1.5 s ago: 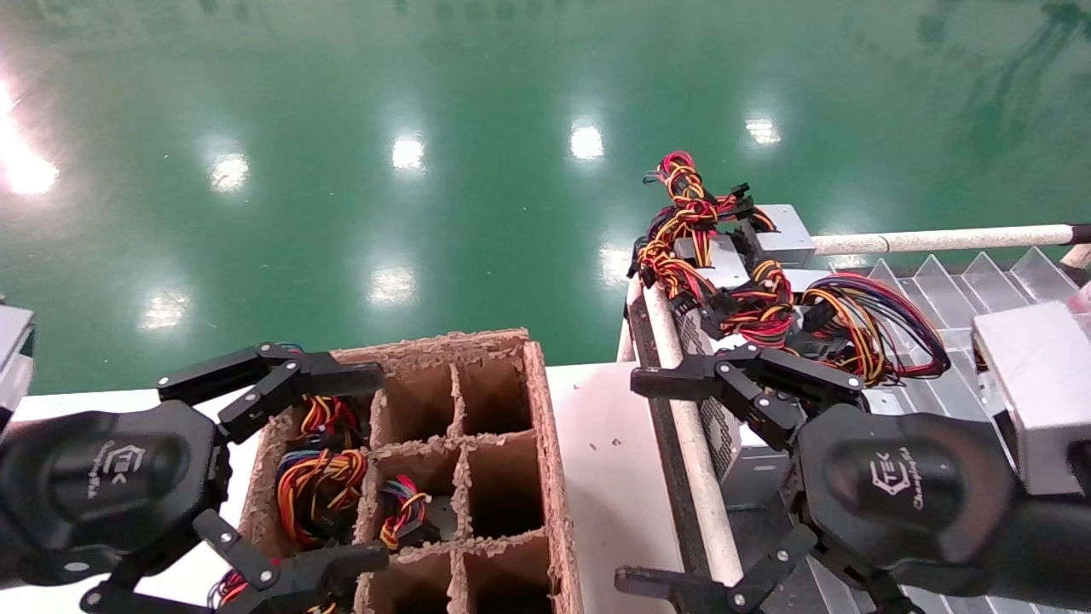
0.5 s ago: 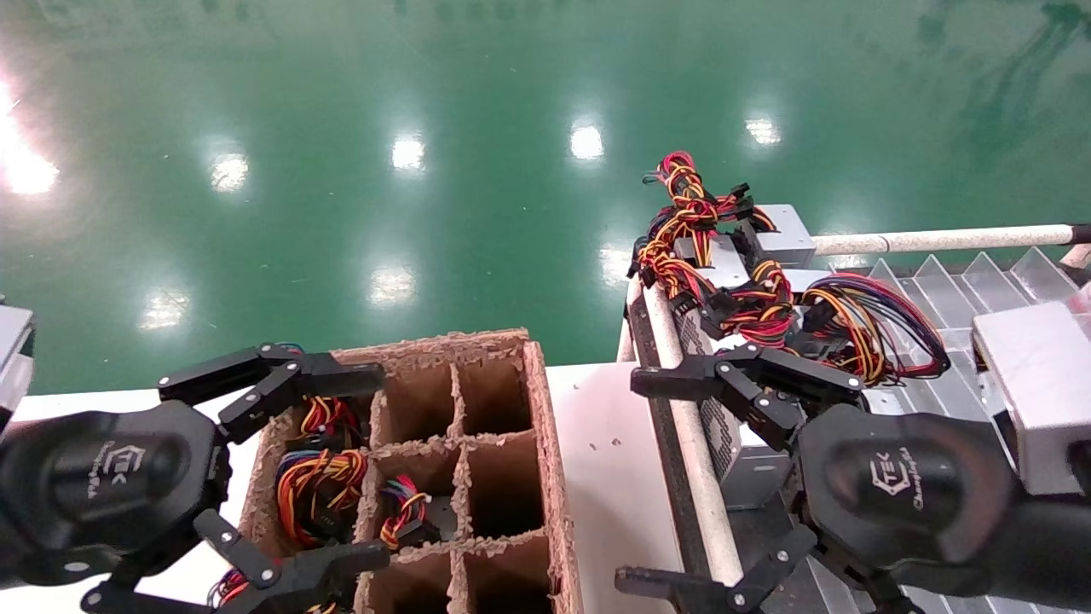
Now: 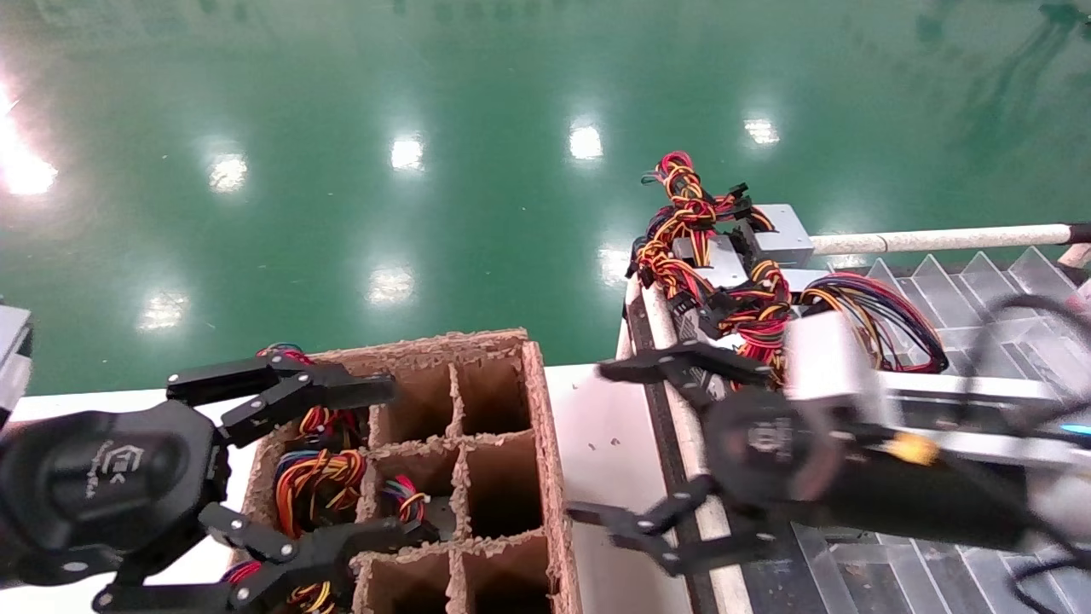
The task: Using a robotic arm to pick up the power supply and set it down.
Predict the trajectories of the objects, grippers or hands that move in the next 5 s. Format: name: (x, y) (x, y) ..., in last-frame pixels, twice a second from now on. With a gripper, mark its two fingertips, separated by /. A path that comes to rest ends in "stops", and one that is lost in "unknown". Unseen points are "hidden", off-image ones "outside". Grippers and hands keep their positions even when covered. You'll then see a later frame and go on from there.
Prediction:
grey power supply with colored cables: (419, 527) (419, 527) (419, 527) (419, 527) (419, 527) (417, 524) (454, 481) (621, 344) (789, 208) (936, 140) (1014, 253)
robot's left gripper: (393, 539)/(391, 389) (410, 500)/(407, 416) (416, 466)/(415, 444) stops
robot's right gripper: (586, 512)/(605, 399) (448, 545)/(467, 445) (392, 589)/(412, 492) (392, 589)/(407, 509) (396, 552)/(405, 512) (395, 522)/(399, 505) (382, 419)/(385, 402) (438, 174)/(443, 158) outside outside outside

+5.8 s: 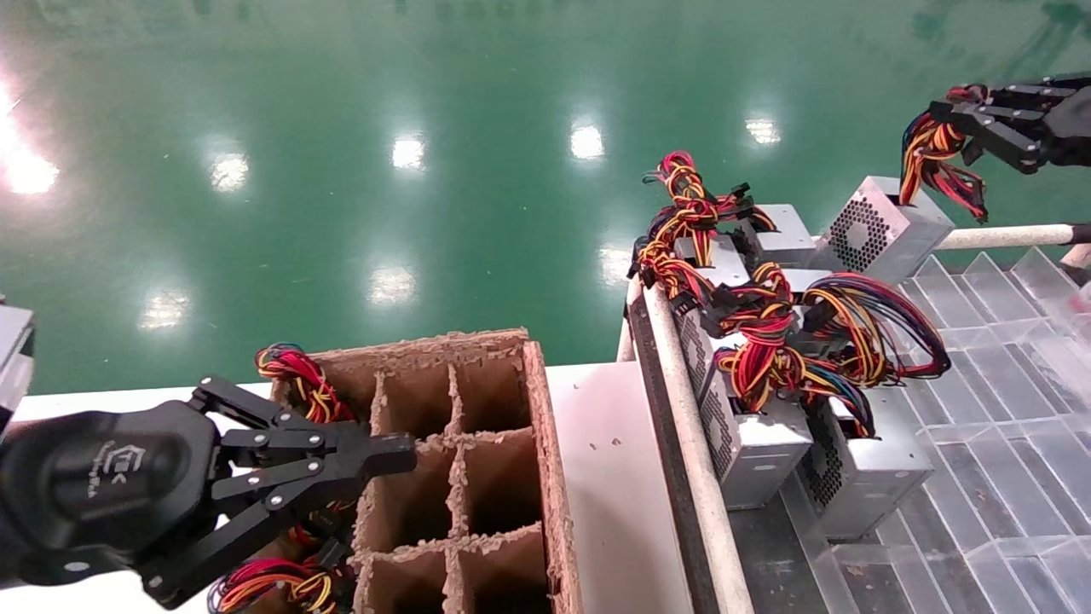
grey power supply with colored cables: (892, 225) (871, 220) (872, 230) (857, 239) (848, 242) stops
robot's left gripper: (416, 459)/(416, 451) (416, 459)/(416, 451) (416, 459)/(416, 451) (416, 459)/(416, 451) (416, 459)/(416, 451) (416, 459)/(416, 451) (416, 459)/(416, 451) (416, 459)/(416, 451) (416, 459)/(415, 451) (415, 469)/(414, 442) (408, 504)/(406, 413)
robot's right gripper: (960, 108)/(970, 101) (943, 104)/(952, 97) (941, 128)/(950, 121) (890, 139)/(899, 133) (852, 141)/(861, 134) (797, 158)/(815, 141) (739, 151)/(772, 109) (685, 170)/(723, 109) (657, 229)/(692, 162) (647, 309)/(676, 227) (647, 444)/(665, 327)

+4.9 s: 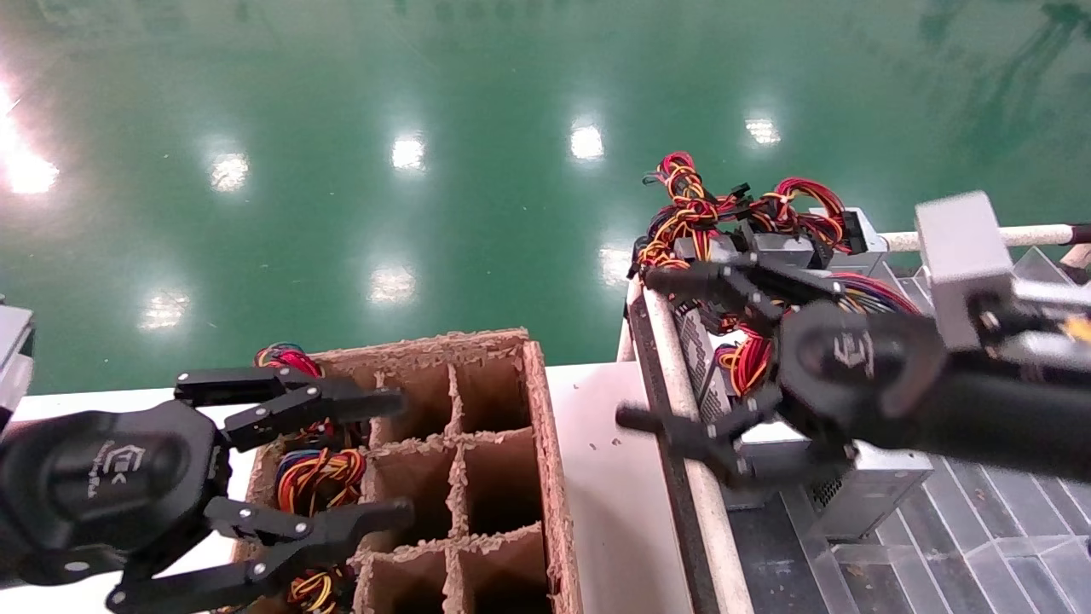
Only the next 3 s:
robot's left gripper: (411, 495)/(409, 420) (395, 536)/(393, 391) (384, 553)/(383, 381) stops
robot's right gripper: (647, 410)/(667, 303) (652, 574)/(657, 416) (652, 574)/(657, 416) (652, 563)/(658, 409) stops

